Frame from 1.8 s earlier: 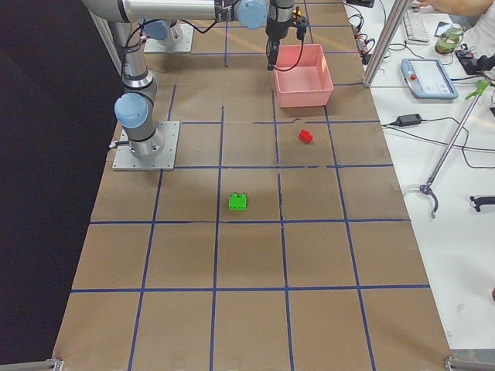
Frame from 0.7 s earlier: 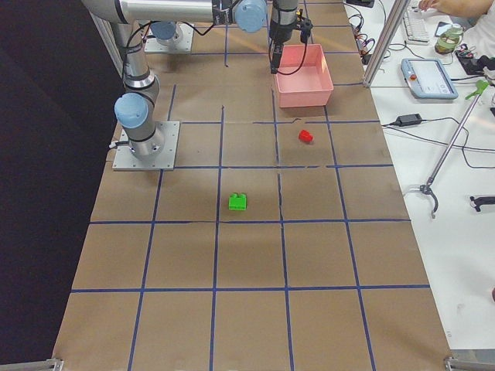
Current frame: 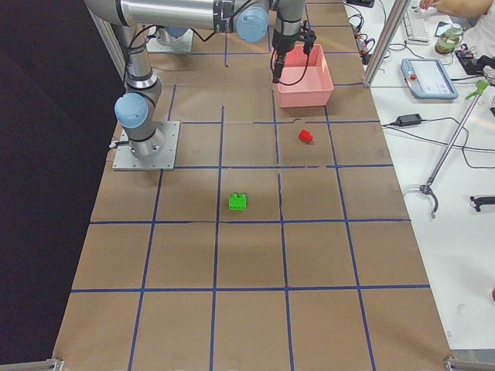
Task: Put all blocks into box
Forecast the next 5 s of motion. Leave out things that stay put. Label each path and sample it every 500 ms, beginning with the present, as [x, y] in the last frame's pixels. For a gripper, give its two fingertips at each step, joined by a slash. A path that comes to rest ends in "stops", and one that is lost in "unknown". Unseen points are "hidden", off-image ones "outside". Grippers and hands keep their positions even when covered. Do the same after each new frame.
blue block: hidden hidden [252, 11] [252, 11] [252, 11] [262, 11] [277, 11] [288, 18] [291, 39] [294, 60] [295, 67]
robot's left gripper: outside outside/[251, 6] [253, 5]/[252, 12] [253, 12]/[252, 18] [253, 13]/[252, 18] [256, 9]/[256, 14] [275, 3]/[276, 8] [292, 19]/[292, 24] [304, 40]/[303, 46] [297, 52]/[296, 58] [299, 31]/[298, 41]
robot's right gripper: [278, 67]/[275, 83] [279, 81]/[279, 98] [271, 128]/[272, 149] [252, 167]/[253, 190] [244, 172]/[244, 194] [243, 182]/[244, 204] [242, 190]/[243, 211] [239, 193]/[240, 213] [237, 195]/[238, 214] stops

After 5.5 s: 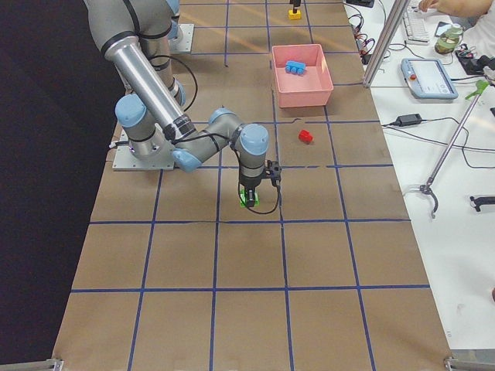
green block: [249, 198] [272, 151] [295, 104] [293, 100] [290, 96] [287, 92] [287, 92] [287, 92] hidden hidden hidden
yellow block: [295, 14] [295, 14] [295, 14] hidden hidden hidden hidden [308, 32] hidden hidden hidden
robot's left gripper: [291, 7]/[294, 15] [287, 4]/[291, 12] [289, 9]/[293, 16] [291, 10]/[295, 18] [291, 14]/[293, 20] [291, 13]/[294, 18] [301, 18]/[301, 24] [306, 39]/[304, 45] [298, 61]/[294, 68] [299, 55]/[293, 66] [291, 29]/[287, 39]
robot's right gripper: [248, 193]/[249, 207] [277, 155]/[279, 168] [294, 101]/[295, 111] [294, 77]/[294, 85] [289, 80]/[289, 90] [299, 68]/[299, 83] [315, 75]/[316, 91] [318, 105]/[321, 121] [314, 118]/[315, 135] [310, 123]/[308, 139] [304, 130]/[298, 145]

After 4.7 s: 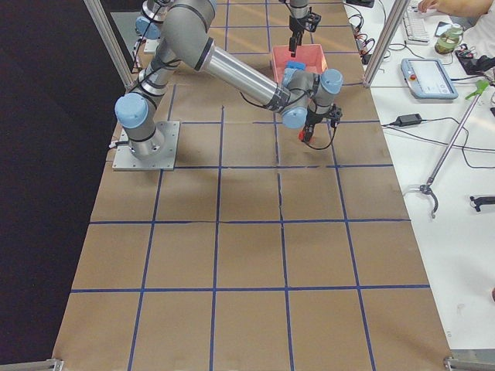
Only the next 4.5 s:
red block: [306, 137] [306, 137] [308, 137] [308, 120] [308, 94] [308, 69] hidden hidden hidden hidden
robot's left gripper: [299, 47]/[293, 57] [288, 20]/[283, 31] [274, 3]/[270, 13] outside outside stops
robot's right gripper: [307, 125]/[304, 141] [303, 131]/[298, 145] [304, 135]/[301, 143] [311, 128]/[310, 134] [311, 88]/[311, 94] [303, 70]/[304, 76] [305, 78]/[307, 86] [302, 63]/[305, 77] [287, 54]/[289, 69] [268, 50]/[270, 65]

